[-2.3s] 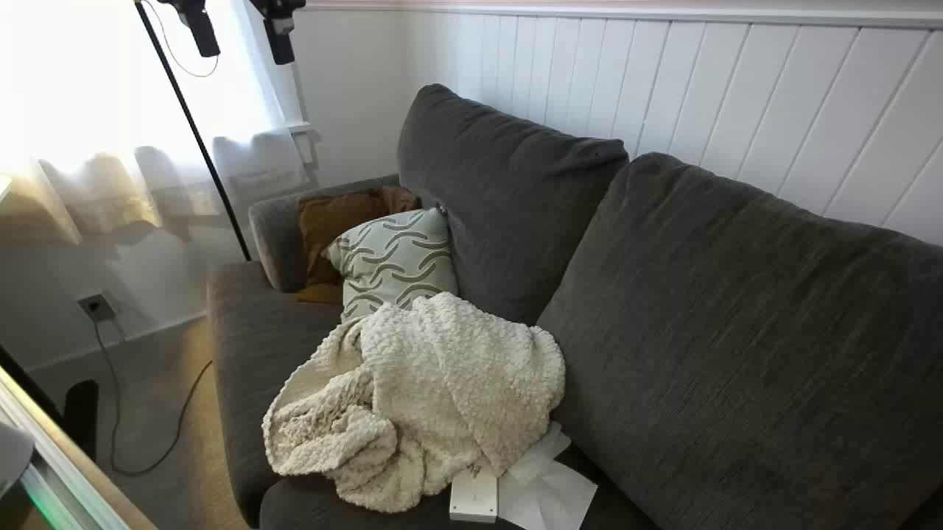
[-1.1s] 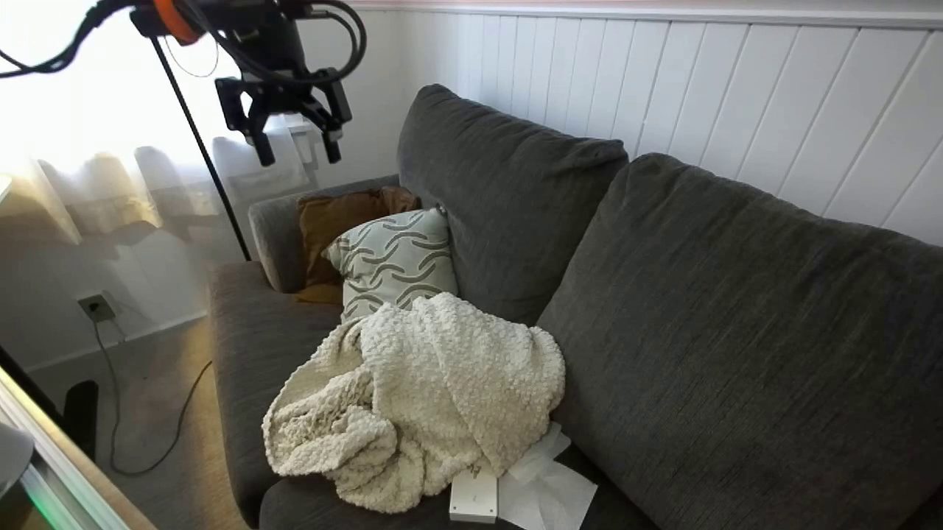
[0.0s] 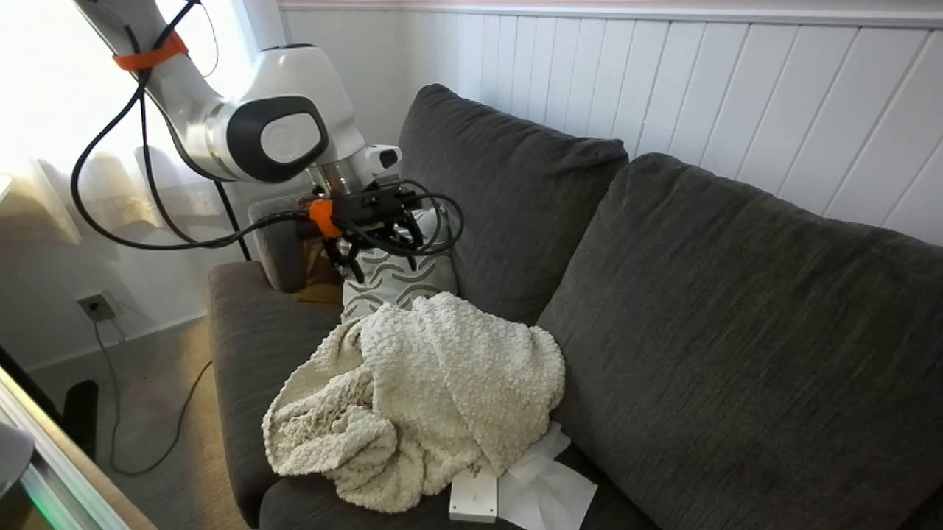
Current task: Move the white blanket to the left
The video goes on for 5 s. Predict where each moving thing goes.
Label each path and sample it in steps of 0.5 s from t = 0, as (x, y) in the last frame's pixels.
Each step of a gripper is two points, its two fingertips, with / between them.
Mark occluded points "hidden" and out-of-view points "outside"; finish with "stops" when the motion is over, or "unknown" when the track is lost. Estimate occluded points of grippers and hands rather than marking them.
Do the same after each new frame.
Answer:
white knitted blanket: (415, 397) (415, 397) (415, 397) (415, 398) (415, 396) (412, 375) (409, 354) (406, 340) (404, 341) (394, 323) (376, 288)
gripper: (413, 267)/(366, 280) (416, 269)/(369, 281) (432, 294)/(388, 307) (448, 308)/(409, 322) (448, 320)/(431, 326) (441, 321)/(439, 322) (460, 228)/(459, 229) (425, 160)/(423, 161) (430, 169)/(428, 170) (403, 152)/(401, 153) (380, 92)/(378, 93)

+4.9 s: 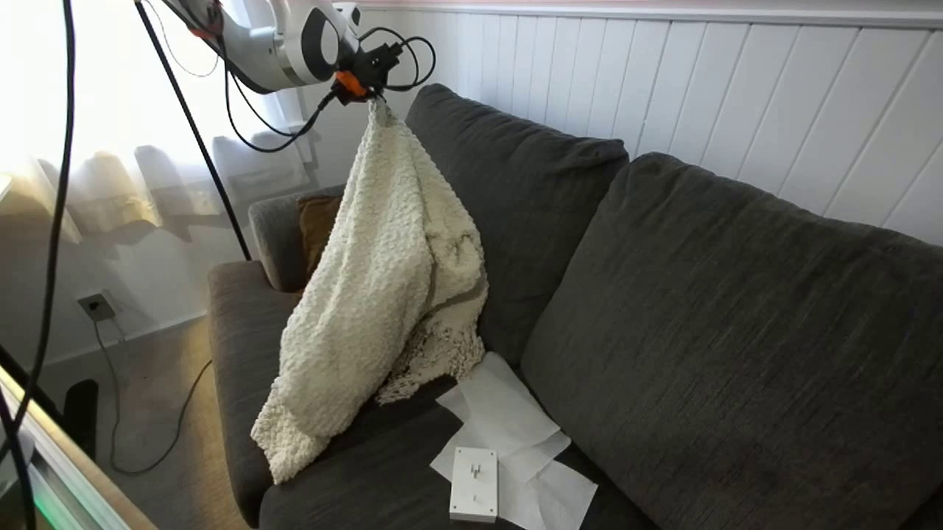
white knitted blanket: (377, 289) (369, 285) (360, 281) (352, 279) (344, 277) (339, 278) (338, 285) (337, 289) (337, 292) stops
gripper: (382, 100)/(380, 102) (372, 83)/(371, 85) (372, 85)/(370, 86) (357, 75)/(357, 77) (348, 51)/(347, 52) (340, 44)/(335, 57) (343, 55)/(324, 78) (343, 83)/(315, 97) (325, 98)/(291, 102) (321, 94)/(285, 93) (346, 82)/(308, 78)

